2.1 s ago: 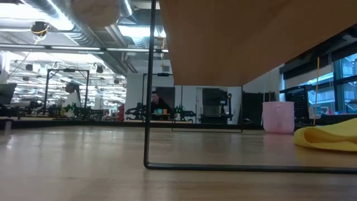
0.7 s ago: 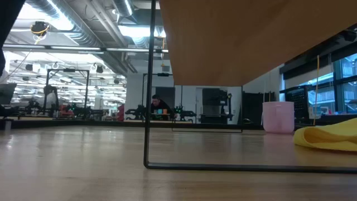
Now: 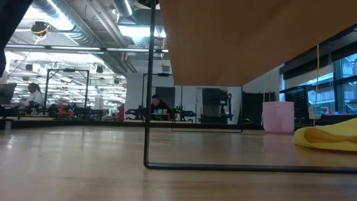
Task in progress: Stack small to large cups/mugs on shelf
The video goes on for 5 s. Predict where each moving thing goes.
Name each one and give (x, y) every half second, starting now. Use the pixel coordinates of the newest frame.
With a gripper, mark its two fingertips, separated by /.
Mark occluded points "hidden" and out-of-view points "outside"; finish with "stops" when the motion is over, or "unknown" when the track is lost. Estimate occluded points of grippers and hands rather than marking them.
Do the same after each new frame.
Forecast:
robot's left gripper: (189, 20)/(190, 19) (188, 22)/(190, 21) (195, 29)/(196, 29) (200, 28)/(202, 27) (199, 26)/(201, 25) (198, 25)/(200, 24) (200, 21)/(204, 19) (198, 16)/(204, 12) stops
robot's right gripper: (265, 40)/(272, 48) (264, 29)/(264, 31) (263, 7)/(263, 8) (267, 4)/(267, 5) (261, 7)/(261, 8) (256, 14)/(256, 15) (256, 17)/(256, 18) (255, 20)/(255, 20) (257, 23)/(257, 24) (263, 27)/(263, 28) (263, 26)/(263, 28)

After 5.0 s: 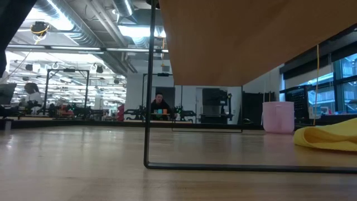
robot's left gripper: (196, 16)/(202, 12) (193, 16)/(199, 13) (198, 14)/(204, 10) (198, 15)/(204, 11) (195, 22)/(202, 18) (197, 20)/(204, 16) (202, 10)/(209, 5) (181, 6)/(187, 2) outside (182, 14)/(188, 9) (183, 14)/(189, 9)
robot's right gripper: (263, 26)/(263, 28) (262, 27)/(262, 28) (262, 27)/(262, 28) (262, 27)/(262, 28) (262, 27)/(262, 28) (262, 27)/(262, 28) (262, 27)/(262, 28) (262, 27)/(262, 28) (260, 4)/(260, 5) (252, 2)/(252, 3) (244, 16)/(244, 18)

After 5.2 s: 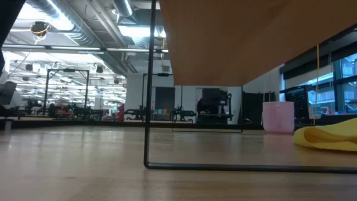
robot's left gripper: (188, 11)/(194, 6) (188, 10)/(195, 5) outside outside (131, 20)/(131, 20) (113, 37)/(113, 37) (111, 33)/(111, 32) (111, 23)/(111, 23) (99, 46)/(99, 46) (96, 51)/(96, 51) (89, 73)/(89, 73)
robot's right gripper: (241, 21)/(241, 22) (238, 25)/(238, 26) (251, 24)/(251, 25) (281, 13)/(281, 14) (298, 35)/(298, 35) (290, 69)/(290, 69) (280, 81)/(283, 83) (268, 64)/(272, 68) (264, 56)/(268, 61) (258, 29)/(261, 34) (257, 48)/(261, 52)

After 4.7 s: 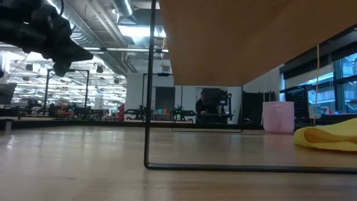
pink mug: (278, 117) (278, 117) (278, 117) (278, 117) (278, 117) (278, 117) (282, 117) (286, 117) (289, 117) stops
robot's right gripper: (262, 40)/(265, 45) (254, 48)/(258, 52) (256, 49)/(260, 54) (279, 75)/(284, 77) (280, 91)/(286, 92) (280, 102)/(290, 104) (287, 106)/(296, 107) (291, 108)/(300, 109) (299, 110)/(300, 110) (290, 105)/(296, 105) (277, 83)/(286, 86)

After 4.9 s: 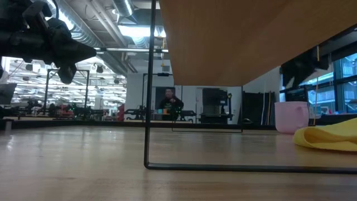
pink mug: (292, 118) (292, 118) (292, 118) (292, 118) (293, 118) (295, 118) (296, 117) (285, 117) (276, 117) stops
robot's right gripper: (281, 88)/(289, 89) (282, 84)/(287, 86) (294, 86)/(295, 86) (295, 100)/(295, 100) (297, 114)/(297, 114) (311, 112)/(311, 112) (309, 106)/(310, 106) (302, 104)/(302, 104) (275, 76)/(280, 76) (270, 84)/(275, 87) (286, 91)/(286, 91)

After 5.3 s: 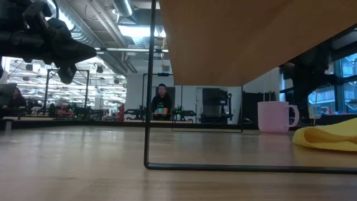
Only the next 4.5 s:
robot's right gripper: (290, 103)/(290, 103) (285, 108)/(285, 108) (291, 108)/(291, 108) (291, 106)/(291, 106) (288, 105)/(288, 105) (281, 102)/(281, 102) (275, 101)/(275, 101) (258, 91)/(260, 93) (277, 86)/(283, 87) (278, 95)/(284, 96)

